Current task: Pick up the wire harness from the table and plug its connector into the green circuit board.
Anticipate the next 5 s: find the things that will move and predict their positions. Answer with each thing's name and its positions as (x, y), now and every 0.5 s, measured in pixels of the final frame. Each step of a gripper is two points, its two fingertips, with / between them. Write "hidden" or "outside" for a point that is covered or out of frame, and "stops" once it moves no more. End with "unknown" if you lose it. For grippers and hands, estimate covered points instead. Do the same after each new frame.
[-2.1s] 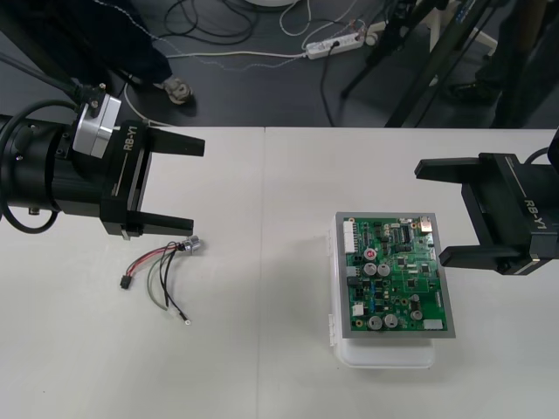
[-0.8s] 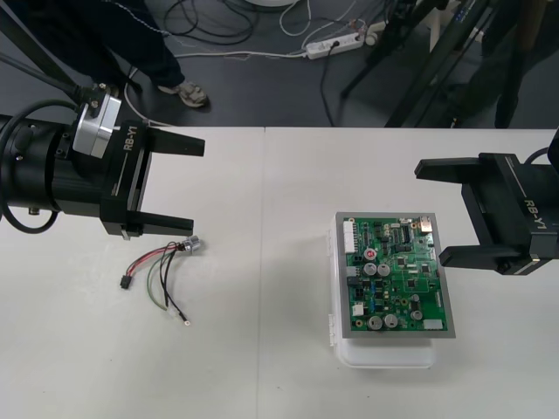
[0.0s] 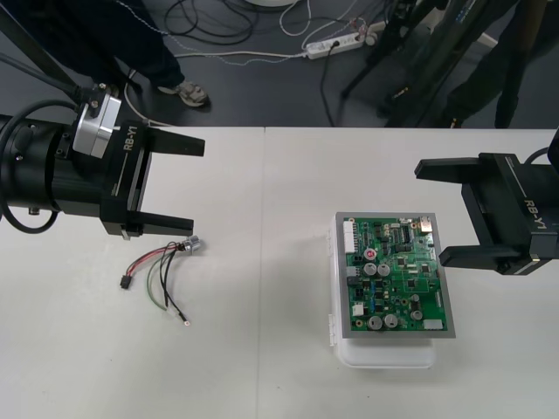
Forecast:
robot's left gripper: (193, 223)/(203, 154) (193, 223)/(203, 154) (192, 232)/(202, 165) (188, 240)/(197, 175) (157, 240)/(171, 175) (132, 246)/(164, 182) (121, 246)/(167, 203) (145, 254)/(193, 233) (155, 244)/(199, 250) (158, 230)/(197, 252) (173, 227)/(208, 254)
robot's right gripper: (445, 251)/(423, 174) (445, 251)/(423, 174) (439, 260)/(416, 185) (449, 251)/(428, 173) (422, 249)/(416, 160) (399, 258)/(398, 175) (378, 291)/(373, 206) (352, 297)/(349, 215) (353, 303)/(349, 221) (336, 312)/(331, 228) (335, 312)/(331, 228)

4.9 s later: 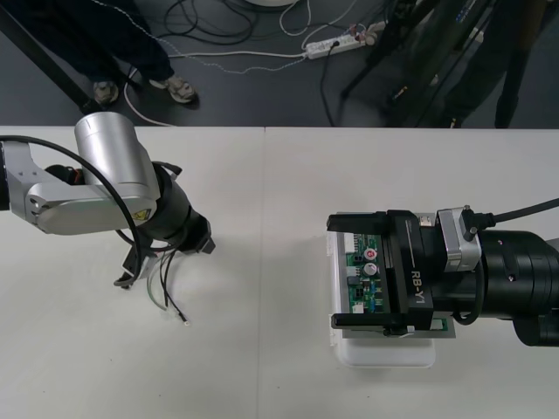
robot's left gripper: (173, 223)/(209, 249) (169, 232)/(202, 260) (173, 235)/(200, 267) (182, 235)/(209, 265) (180, 236)/(207, 267) (182, 236)/(207, 264) (185, 238)/(205, 261) (188, 243)/(199, 255) (189, 243)/(199, 253) (189, 243)/(199, 253) (190, 247)/(199, 258)

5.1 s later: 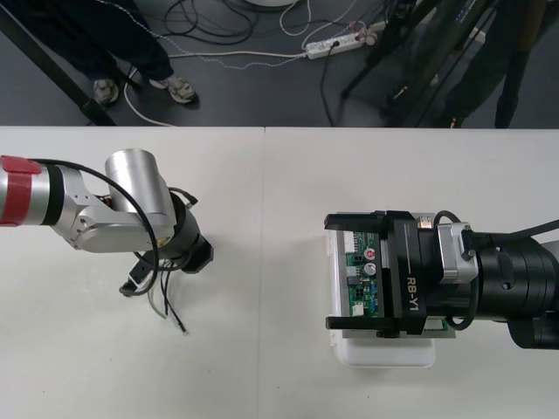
wire harness: (164, 278) (170, 271) (170, 253) (161, 242) (137, 242) (144, 239) (158, 236) (181, 236) (186, 240) (183, 234) (187, 216)
robot's left gripper: (190, 249)/(199, 260) (190, 244)/(202, 253) (183, 229)/(197, 234) (177, 197)/(192, 198) (143, 196)/(157, 192) (141, 195)/(151, 186) (149, 190)/(155, 177) (174, 186)/(175, 170) (182, 199)/(179, 181) (189, 202)/(183, 176) (196, 208)/(191, 179)

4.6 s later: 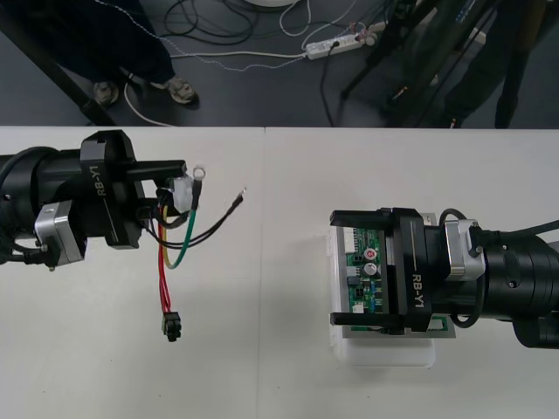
wire harness: (183, 233) (189, 212) (207, 208) (233, 204) (247, 203) (258, 208) (263, 229) (260, 252) (266, 283) (269, 307) (269, 311)
robot's left gripper: (189, 202)/(184, 174) (197, 210)/(194, 180) (217, 227)/(218, 195) (235, 239)/(240, 207) (247, 262)/(255, 230) (244, 273)/(256, 246) (241, 294)/(253, 269) (237, 310)/(248, 288) (239, 335)/(250, 314) (240, 358)/(251, 338) (240, 362)/(251, 343)

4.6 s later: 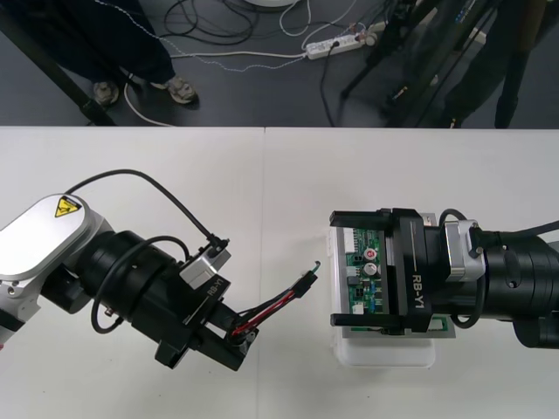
robot's right gripper: (335, 311)/(334, 224) (347, 301)/(345, 214) (371, 295)/(356, 209) (379, 288)/(358, 201) (375, 264)/(352, 182) (351, 286)/(318, 205) (336, 305)/(297, 221) (333, 321)/(290, 237) (335, 327)/(290, 241) (319, 300)/(303, 271) (313, 290)/(308, 281)

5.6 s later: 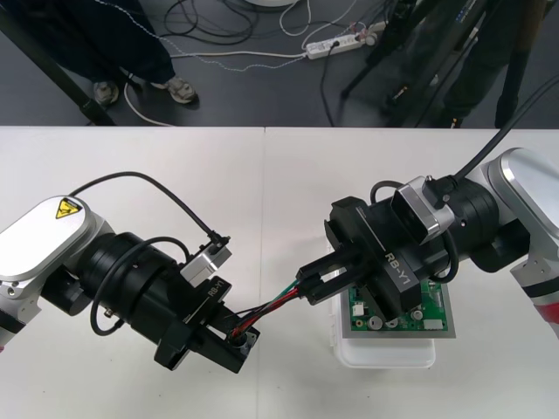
wire harness: (275, 310) (281, 307) (282, 308) (283, 307) (283, 307) (283, 306) (282, 288) (284, 250) (289, 235) (292, 227) (292, 228)
robot's left gripper: (241, 361)/(251, 343) (229, 381)/(261, 327) (229, 380)/(261, 327) (229, 380)/(261, 327) (228, 375)/(260, 322) (207, 325)/(239, 273) (217, 290)/(240, 234) (237, 262)/(251, 202) (241, 259)/(254, 192) (244, 266)/(258, 186) (247, 263)/(261, 182)
robot's right gripper: (313, 291)/(308, 281) (315, 289)/(310, 279) (316, 289)/(310, 279) (317, 289)/(312, 279) (317, 289)/(312, 279) (317, 288)/(312, 279) (316, 269)/(312, 259) (311, 233)/(309, 224) (317, 218)/(317, 208) (319, 212)/(320, 202) (319, 213)/(320, 203)

